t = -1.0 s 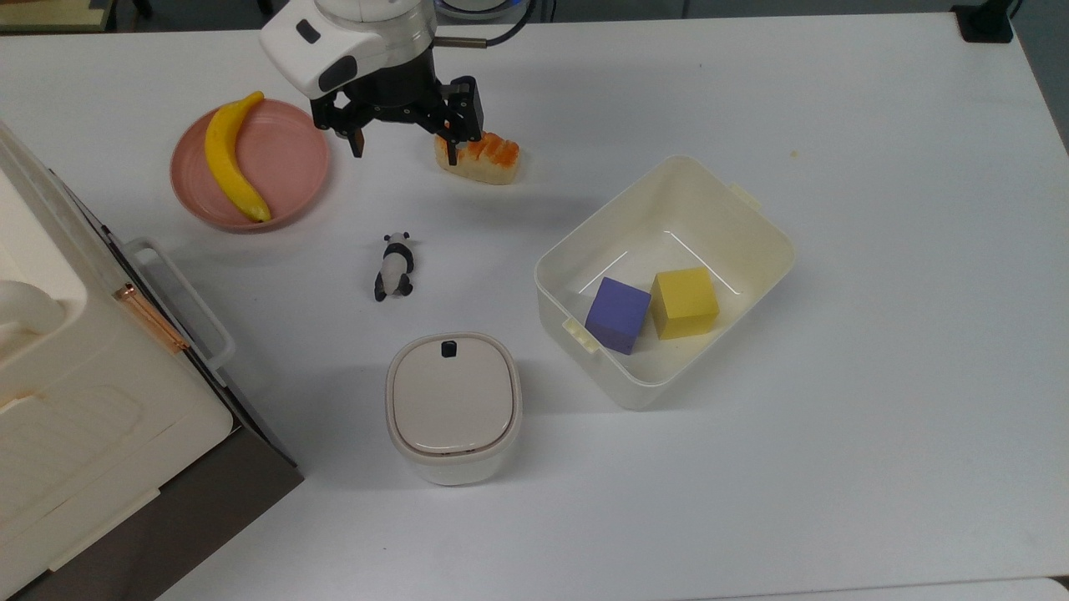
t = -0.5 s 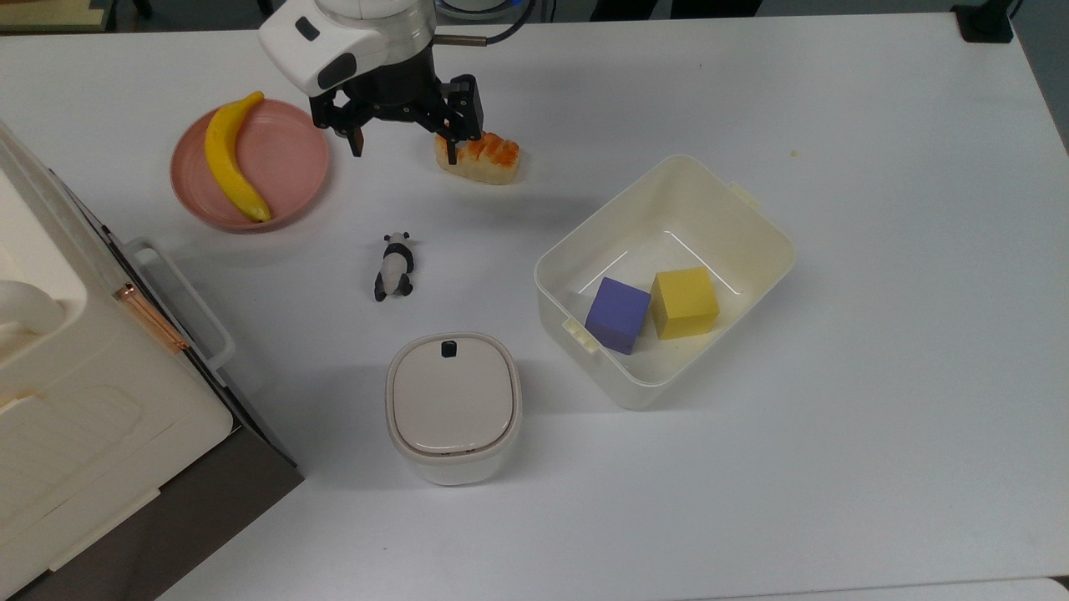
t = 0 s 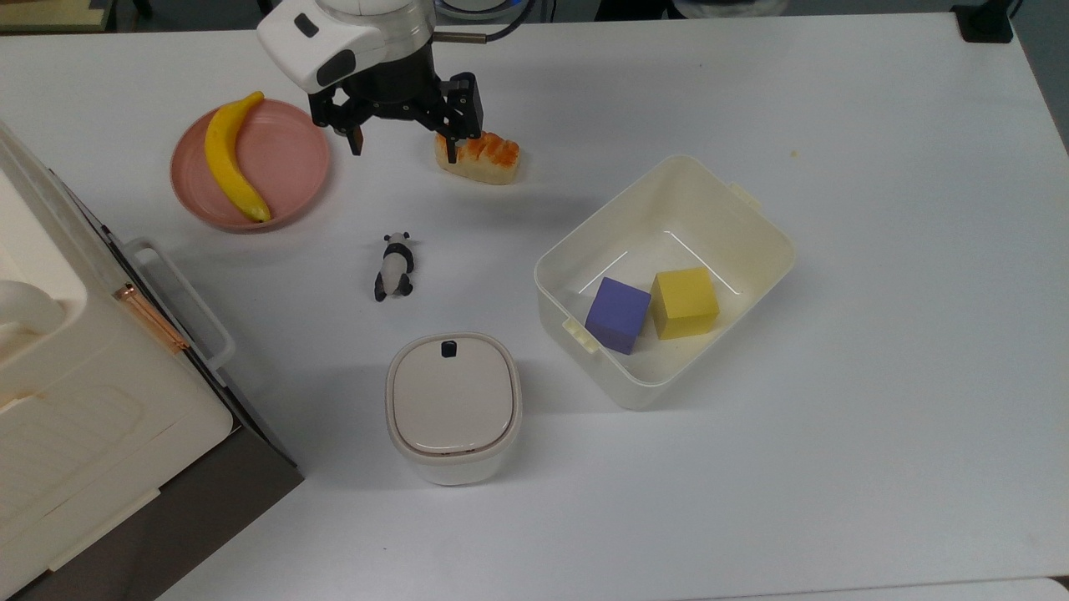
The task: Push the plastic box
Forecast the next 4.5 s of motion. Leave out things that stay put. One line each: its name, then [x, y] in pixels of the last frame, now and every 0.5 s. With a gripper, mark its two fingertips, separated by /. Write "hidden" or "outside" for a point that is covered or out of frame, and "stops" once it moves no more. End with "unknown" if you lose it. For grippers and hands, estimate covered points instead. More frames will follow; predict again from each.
translucent plastic box: [663, 280] [663, 280] [663, 280] [663, 280] [663, 280] [663, 280] [663, 280] [686, 298] [707, 310] [715, 314]
purple cube: [616, 316] [616, 316] [616, 316] [616, 316] [616, 316] [616, 316] [616, 316] [641, 335] [661, 348] [668, 352]
yellow cube: [685, 302] [685, 302] [685, 302] [685, 302] [685, 302] [685, 302] [685, 302] [706, 317] [726, 326] [733, 329]
gripper: [363, 146]/[449, 154] [361, 146]/[447, 154] [361, 146]/[447, 154] [359, 146]/[445, 154] [393, 155]/[478, 151] [502, 169]/[571, 135] [543, 222]/[597, 180] [572, 267]/[619, 220] [606, 285]/[649, 238] [503, 179]/[581, 159]

